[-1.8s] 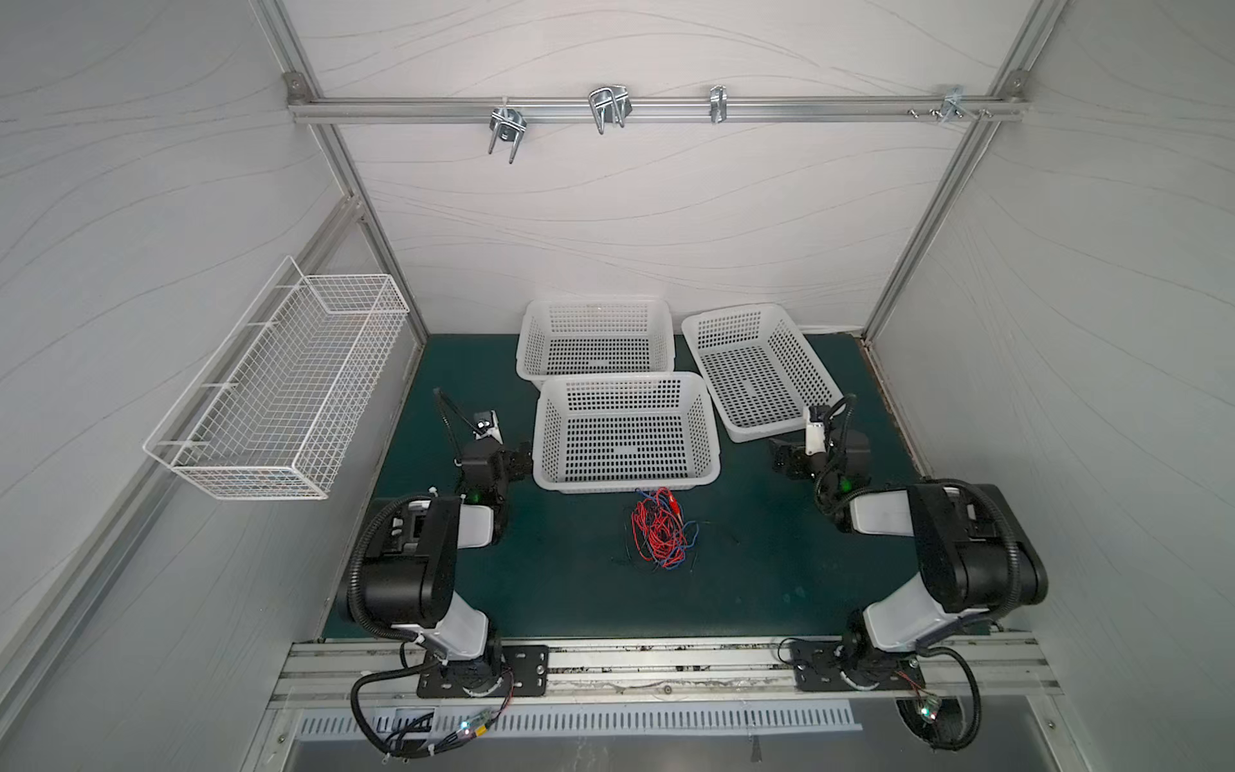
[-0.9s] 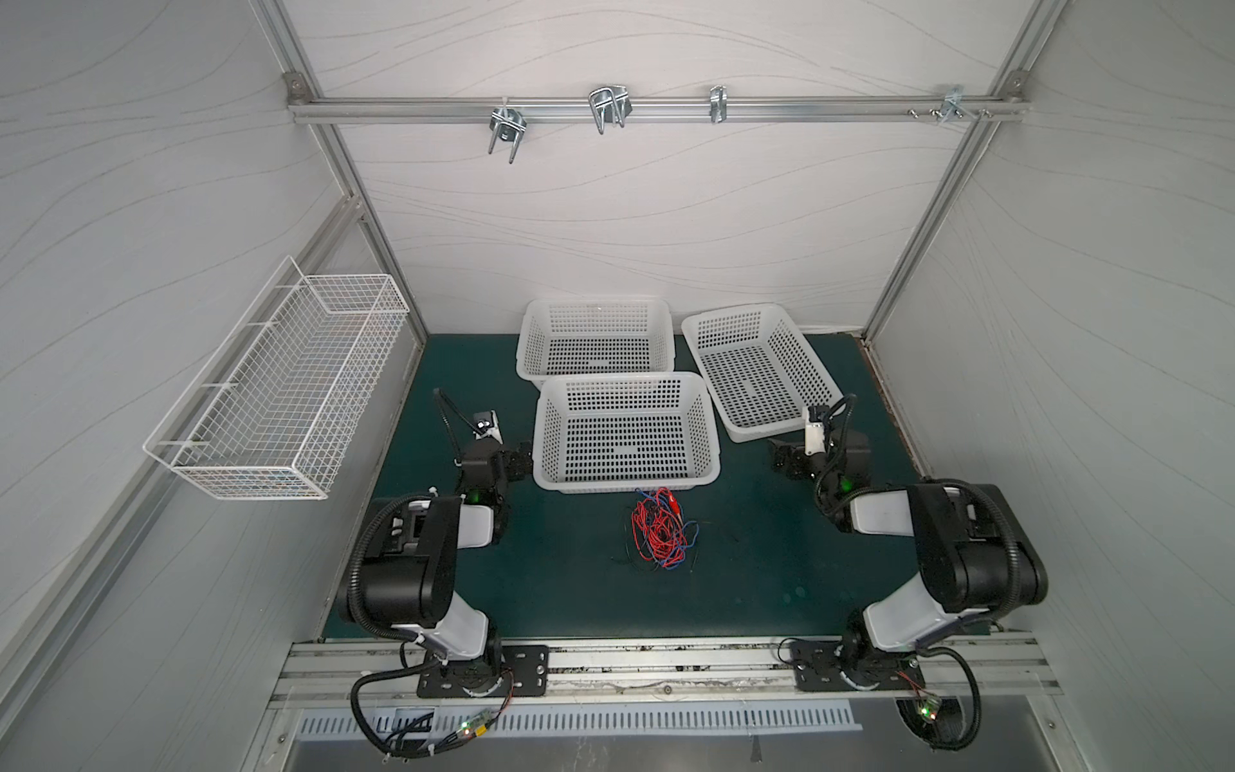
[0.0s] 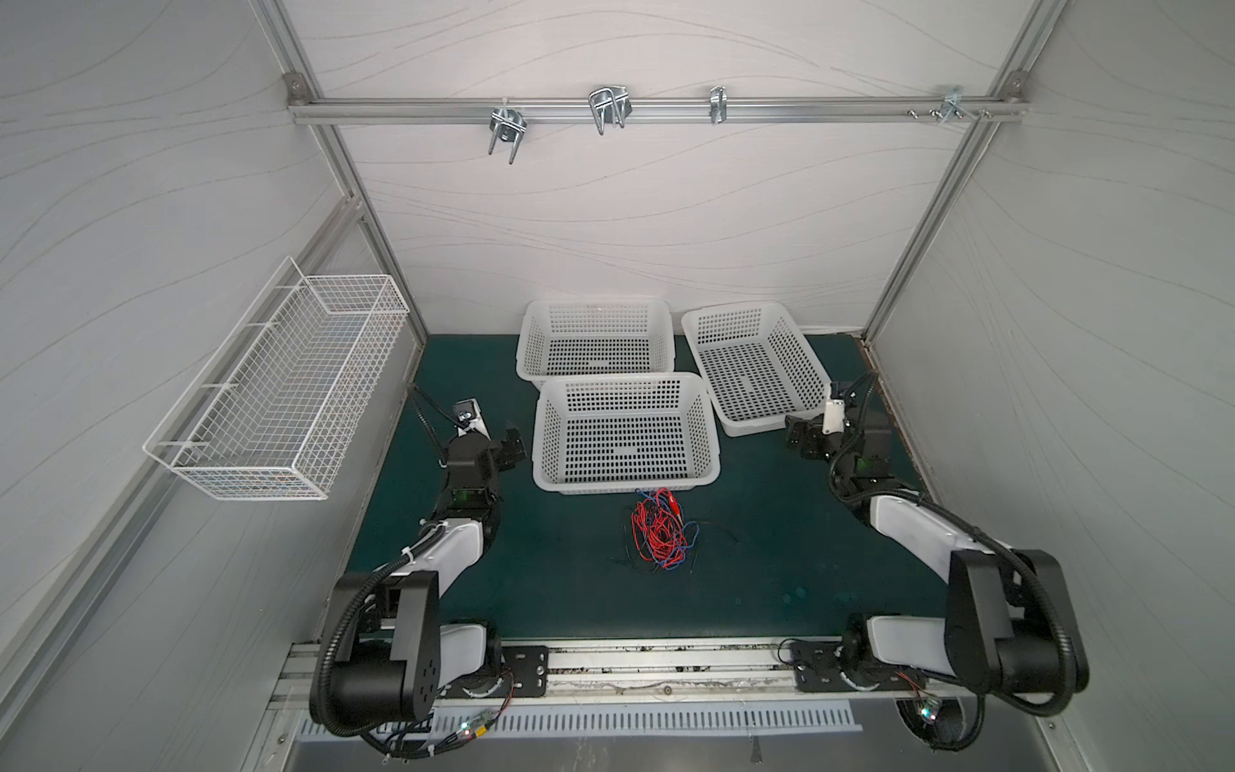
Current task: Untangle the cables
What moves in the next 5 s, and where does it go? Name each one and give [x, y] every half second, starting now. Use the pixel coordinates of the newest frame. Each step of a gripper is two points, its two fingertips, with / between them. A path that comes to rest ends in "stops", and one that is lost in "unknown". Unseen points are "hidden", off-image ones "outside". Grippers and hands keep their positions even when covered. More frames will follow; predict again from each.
left gripper: [511, 432]/[517, 434] [507, 437]/[513, 440] [564, 478]/[573, 490] [621, 519]/[633, 541] [619, 530]/[632, 542] [608, 535]/[623, 535] [615, 537]/[629, 542] [631, 534]/[642, 543] [640, 533]/[651, 542] stops
right gripper: [785, 423]/[791, 417] [791, 438]/[798, 428] [754, 470]/[761, 456] [717, 501]/[723, 485] [694, 513]/[698, 495] [675, 521]/[677, 502] [672, 526]/[674, 506] stops

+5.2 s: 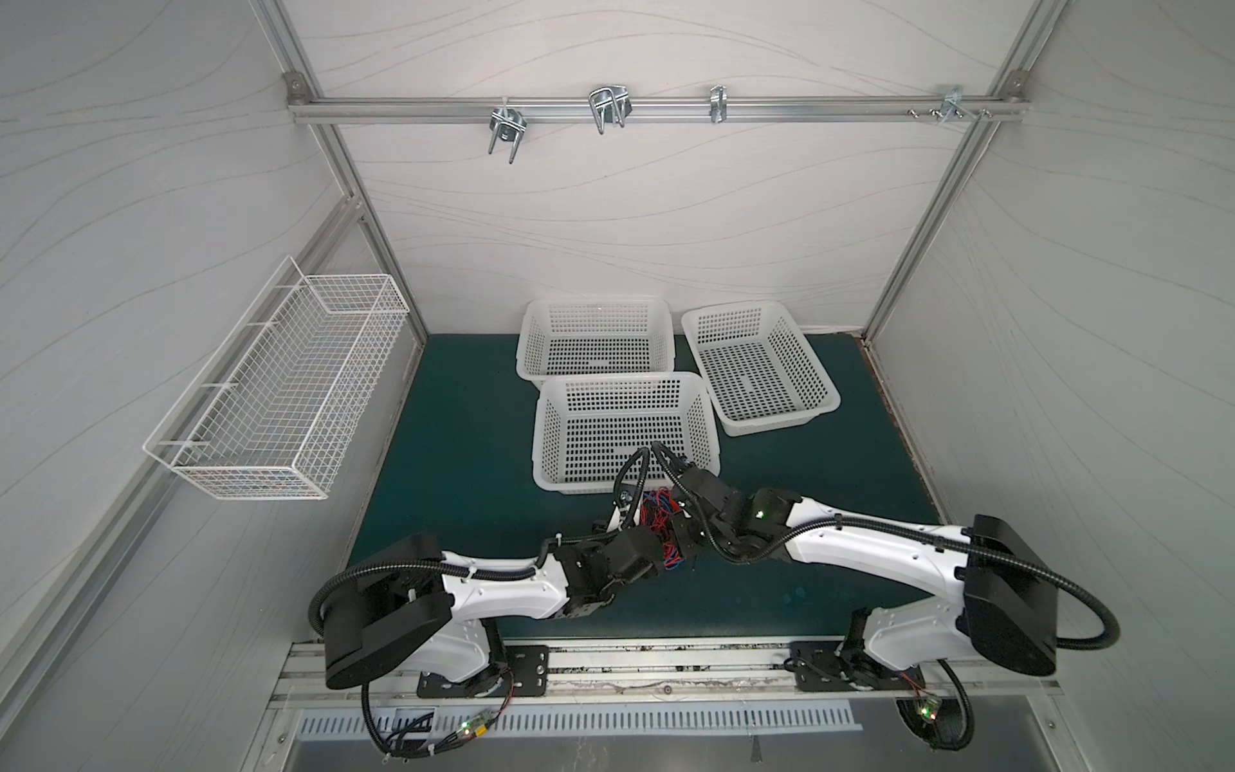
blue cable: [668, 525] [668, 525] [687, 520] [714, 516] [728, 511] [736, 506] [712, 516] stops
black cable: [660, 535] [660, 535] [668, 533] [667, 522] [659, 514] [658, 508] [655, 512] stops
left gripper: [650, 533]/[656, 538] [654, 533]/[658, 537] [646, 529]/[650, 533] [619, 528]/[623, 532] [589, 527]/[593, 531] [587, 525]/[591, 529] [613, 525]/[619, 532] [619, 525]/[629, 538] [629, 523]/[641, 538] stops
right gripper: [671, 521]/[673, 515] [671, 521]/[673, 517] [712, 516]/[714, 512] [763, 512]/[765, 508] [808, 507]/[810, 504] [827, 502]/[829, 498] [790, 510]/[792, 506] [772, 511]/[774, 503] [743, 500]/[745, 481] [692, 515]/[692, 494] [684, 523]/[683, 499]

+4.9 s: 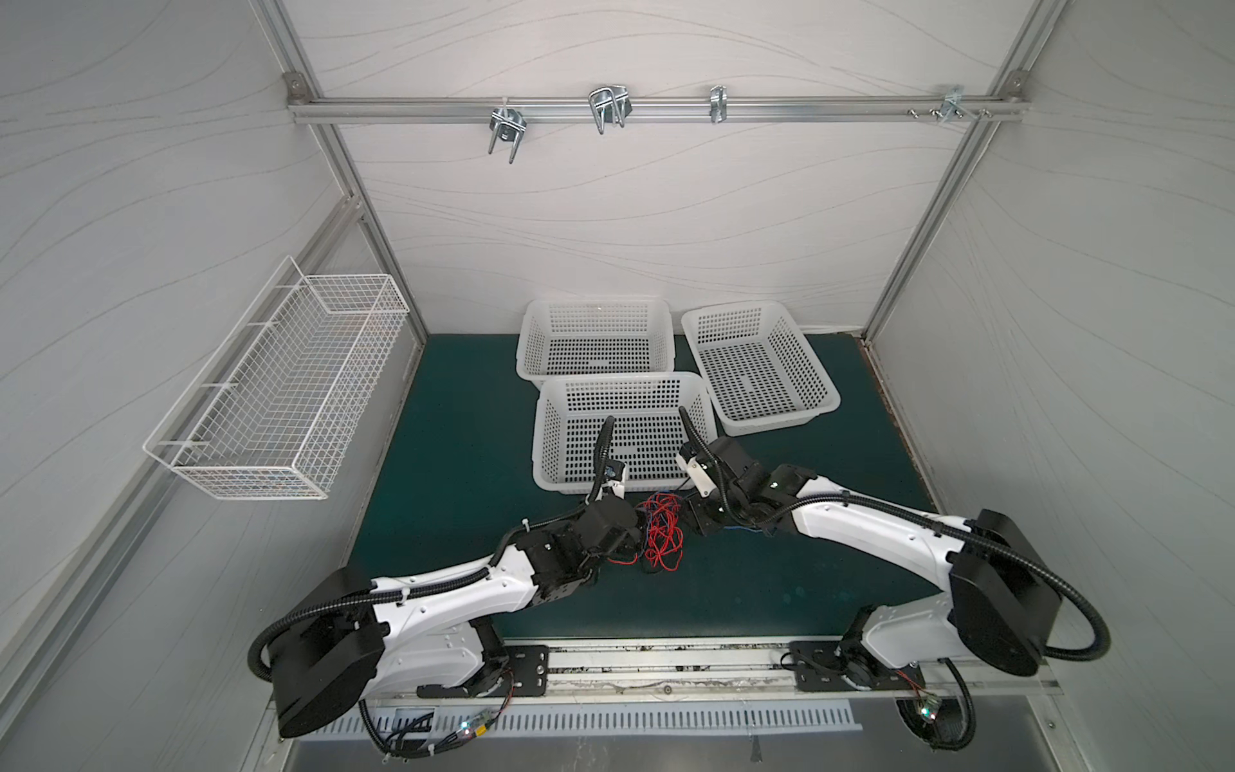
blue cable: [706, 521] [714, 537] [714, 534] [713, 530] [712, 525] [735, 495] [763, 479] [786, 471] [793, 471] [768, 481] [740, 487]
blue cable: [662, 525] [662, 523] [662, 523] [663, 521] [664, 519] [671, 515] [691, 515] stops
left gripper: [631, 519]/[643, 538] [631, 521]/[643, 540] [640, 521]/[651, 538] [649, 518]/[658, 530] [656, 511]/[660, 515] [652, 507]/[656, 511] [647, 503]/[651, 507] [632, 502]/[636, 506] [622, 501]/[626, 505] [633, 498]/[637, 501] [640, 492]/[644, 496]
right gripper: [683, 521]/[683, 498] [687, 529]/[685, 506] [683, 525]/[683, 506] [684, 520]/[684, 509] [689, 515]/[689, 511] [756, 499]/[758, 495] [810, 492]/[812, 488] [845, 484]/[847, 480] [856, 482]/[858, 478] [814, 493]/[816, 489] [765, 499]/[767, 495]

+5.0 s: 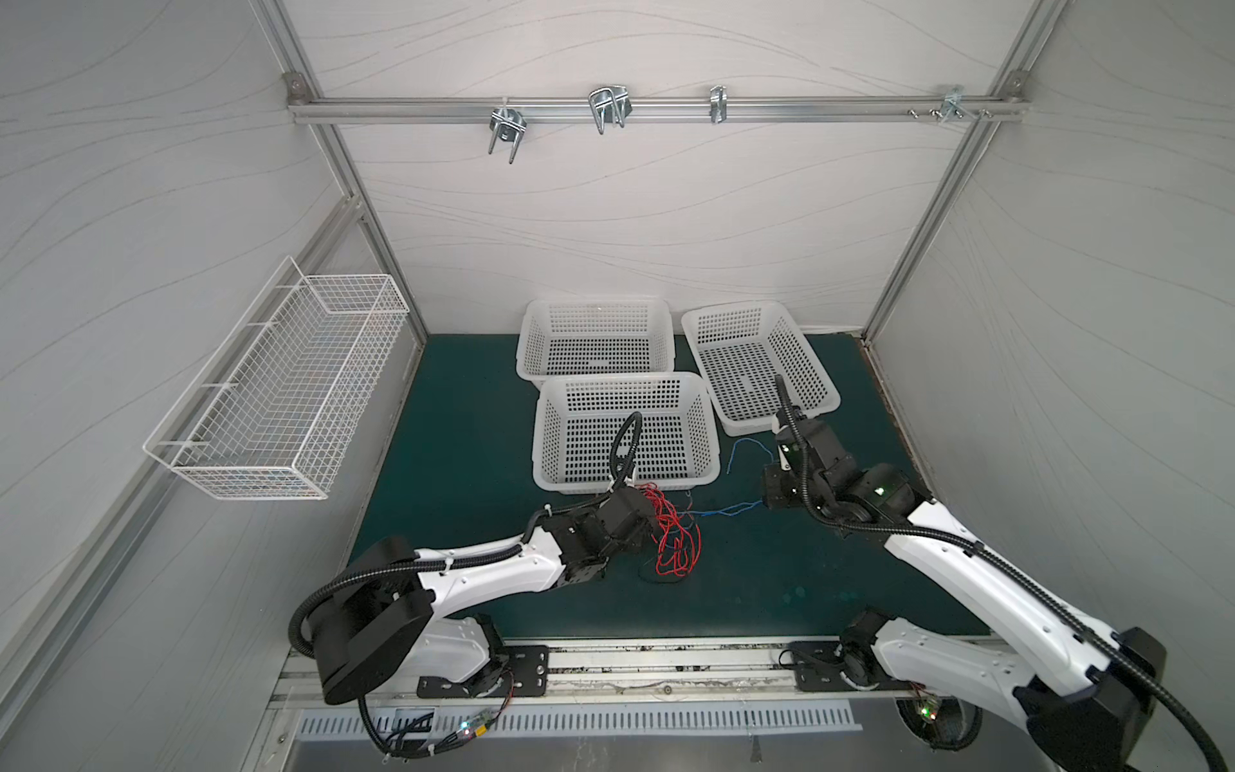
blue cable: [739, 486] [756, 492] [777, 494] [813, 455] [817, 367] [790, 371] [764, 374] stops
right gripper: [764, 500]/[766, 496] [779, 487]/[781, 484] [795, 475]/[797, 471] [827, 441]/[829, 437] [818, 375]/[821, 371] [790, 377]/[796, 375] [762, 380]/[772, 378] [742, 408]/[752, 402] [723, 437]/[733, 427] [704, 467]/[713, 452] [685, 499]/[692, 485]

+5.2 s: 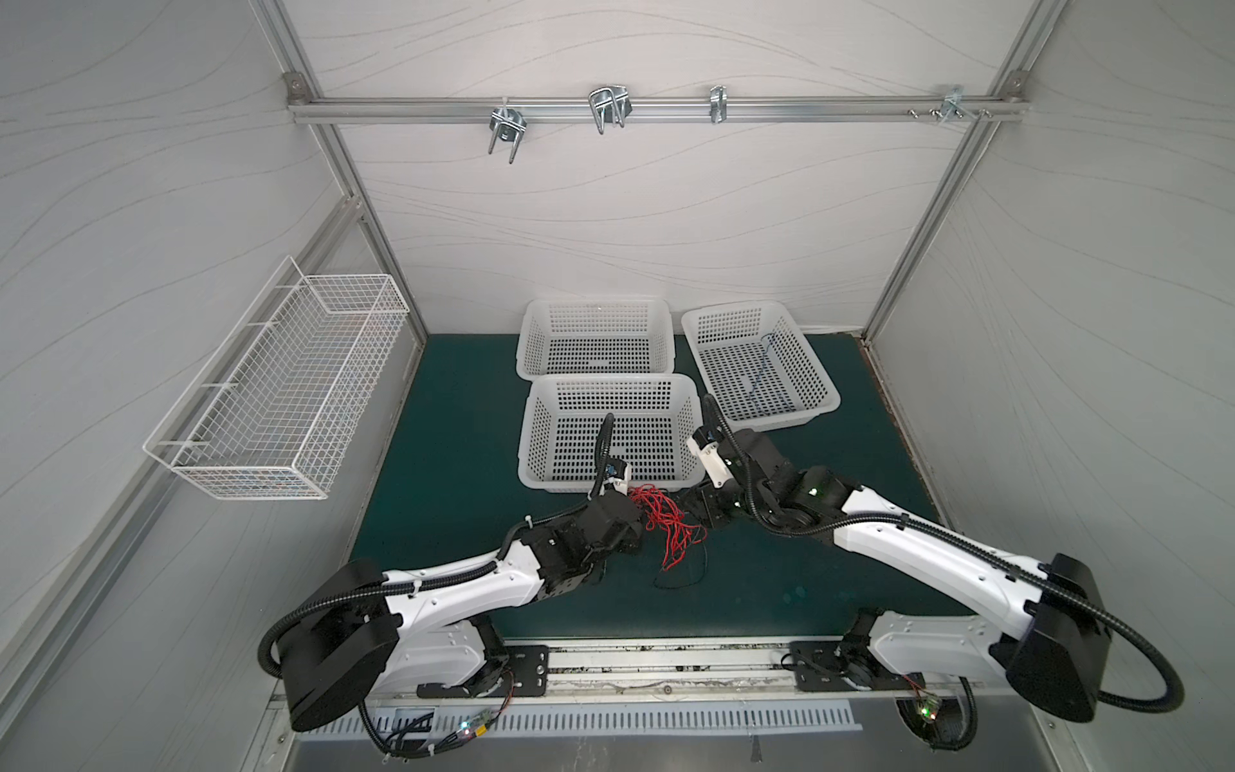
blue cable: [691, 510] [692, 511] [695, 515] [695, 514] [698, 509] [704, 508] [704, 508] [704, 508] [710, 504] [720, 492] [747, 476]
right gripper: [679, 508]/[685, 494] [714, 515]/[718, 506] [729, 519]/[731, 511] [719, 516]/[721, 506] [723, 512]/[725, 502] [728, 513]/[730, 504] [730, 511]/[732, 504] [731, 510]/[733, 504] [739, 504]/[741, 500] [743, 484]/[745, 481] [787, 466]/[789, 462]

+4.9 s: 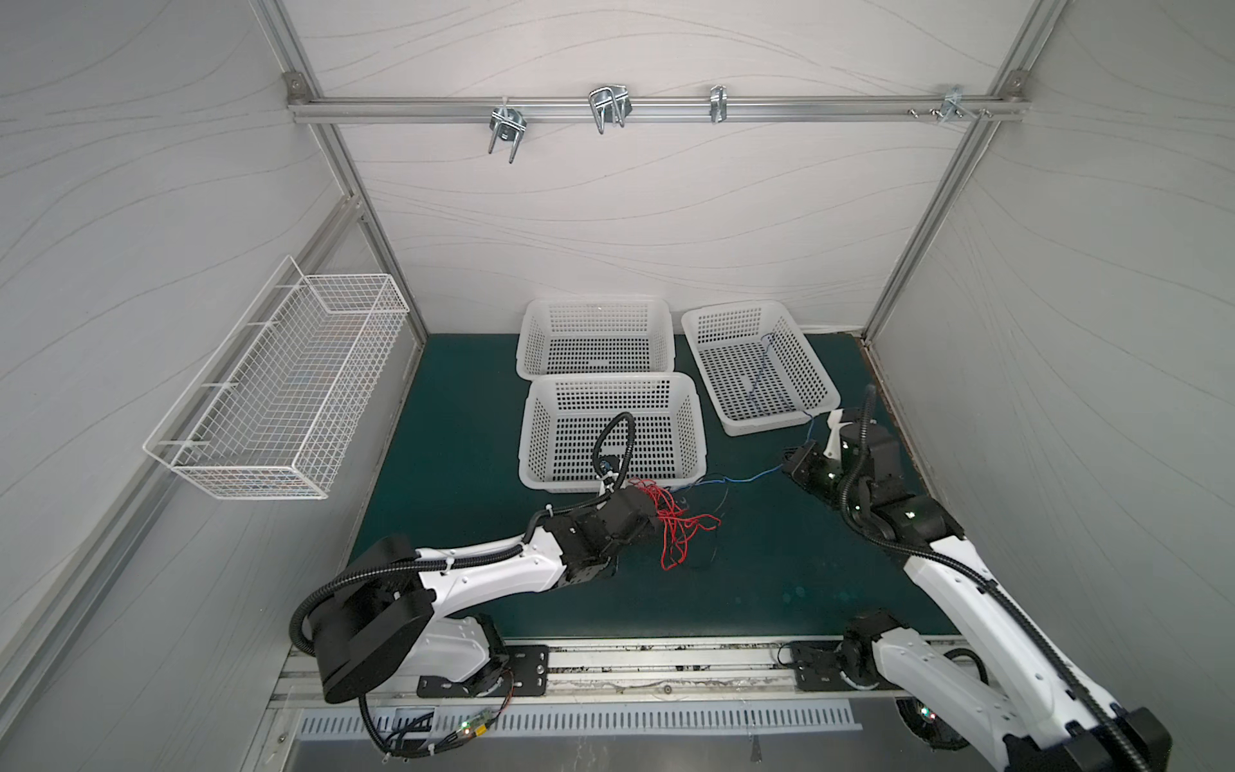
red cable: [673, 523] [671, 521] [676, 522] [661, 533] [656, 535] [651, 531] stops
blue cable: [745, 477] [760, 475] [770, 478] [741, 497] [716, 504] [704, 503] [687, 502] stops
black cable: [683, 529] [678, 536] [680, 539] [667, 546] stops
right gripper: [783, 465]/[785, 461] [803, 469]/[805, 465] [815, 474]/[816, 470] [791, 492]/[793, 487] [788, 488]/[794, 474] [738, 493]/[746, 477] [672, 504]/[679, 492] [673, 508]/[681, 497] [679, 511]/[684, 503] [674, 510]/[678, 505] [683, 506]/[685, 502]

